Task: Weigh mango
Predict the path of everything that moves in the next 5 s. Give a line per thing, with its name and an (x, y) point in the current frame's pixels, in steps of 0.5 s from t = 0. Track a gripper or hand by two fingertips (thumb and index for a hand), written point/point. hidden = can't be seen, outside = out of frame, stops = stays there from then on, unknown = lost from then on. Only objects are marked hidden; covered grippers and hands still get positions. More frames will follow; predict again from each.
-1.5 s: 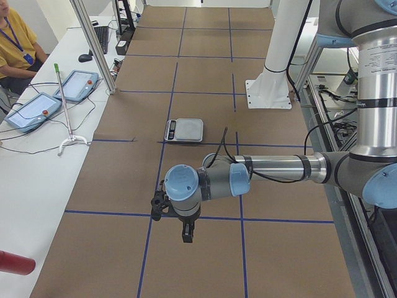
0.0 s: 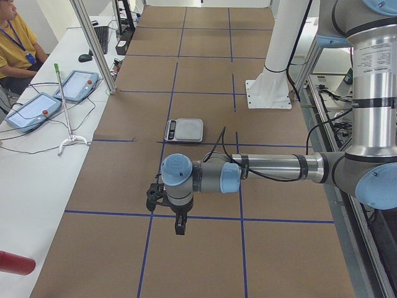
yellow mango: hidden hidden hidden (197, 180) (196, 175) (195, 164) (190, 141) (187, 123) stops
black robot gripper: (180, 235)/(181, 223) (184, 219)/(185, 208) (189, 203)/(189, 193) (193, 188)/(193, 179) (193, 183)/(193, 174) (192, 172)/(192, 163) (187, 148)/(187, 140) (184, 129)/(184, 122) (184, 131)/(184, 123) (184, 132)/(184, 124) (182, 137)/(182, 129)

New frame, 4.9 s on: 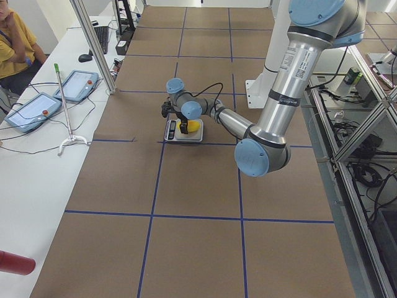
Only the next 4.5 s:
black robot gripper: (184, 133)/(184, 125) (176, 147)/(176, 139) (167, 161)/(168, 153) (167, 211)/(169, 201) (168, 241)/(171, 230) (169, 243)/(172, 232) (167, 236)/(169, 225) (166, 235)/(169, 224) stops
human hand on the left: (8, 16)/(12, 12) (8, 16)/(13, 13) (9, 17)/(13, 14) (8, 18)/(11, 14) (7, 18)/(10, 13) (7, 17)/(10, 13) (8, 17)/(11, 14) (16, 22)/(20, 19) (25, 28)/(30, 25) (31, 34)/(36, 35)

